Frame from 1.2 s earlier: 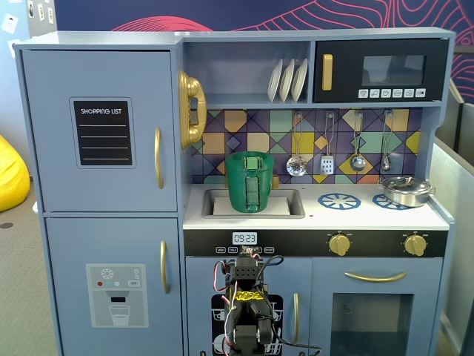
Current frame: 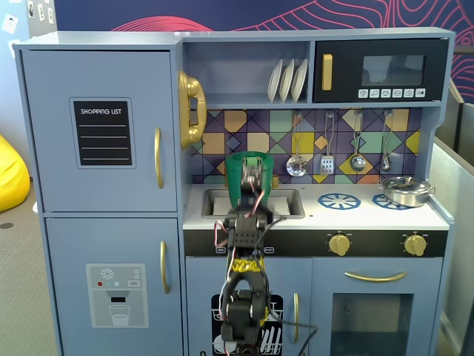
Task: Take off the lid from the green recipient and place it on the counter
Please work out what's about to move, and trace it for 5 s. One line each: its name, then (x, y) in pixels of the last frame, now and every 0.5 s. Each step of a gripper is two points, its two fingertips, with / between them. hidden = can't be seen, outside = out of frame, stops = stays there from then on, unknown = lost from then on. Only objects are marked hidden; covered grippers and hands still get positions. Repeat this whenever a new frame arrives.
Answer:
green lid with knob: (250, 161) (250, 161) (250, 161) (250, 161) (250, 161) (250, 161) (250, 160) (250, 151) (291, 145) (326, 162) (339, 191)
black robot gripper: (256, 203)/(250, 203) (262, 176)/(246, 176) (266, 162)/(244, 162) (266, 163)/(244, 162) (266, 163)/(244, 162) (266, 164)/(244, 162) (262, 161)/(245, 162) (260, 153)/(245, 156) (295, 149)/(281, 151) (327, 165)/(313, 166) (341, 190)/(326, 191)

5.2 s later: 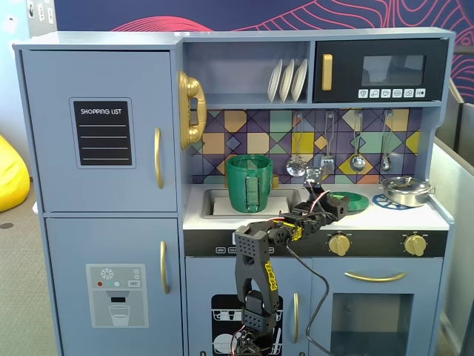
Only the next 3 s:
black robot gripper: (347, 200)/(332, 201) (348, 202)/(330, 200) (335, 186)/(313, 191) (286, 200)/(268, 200) (265, 261)/(257, 261) (258, 271)/(251, 271) (253, 277)/(248, 277)

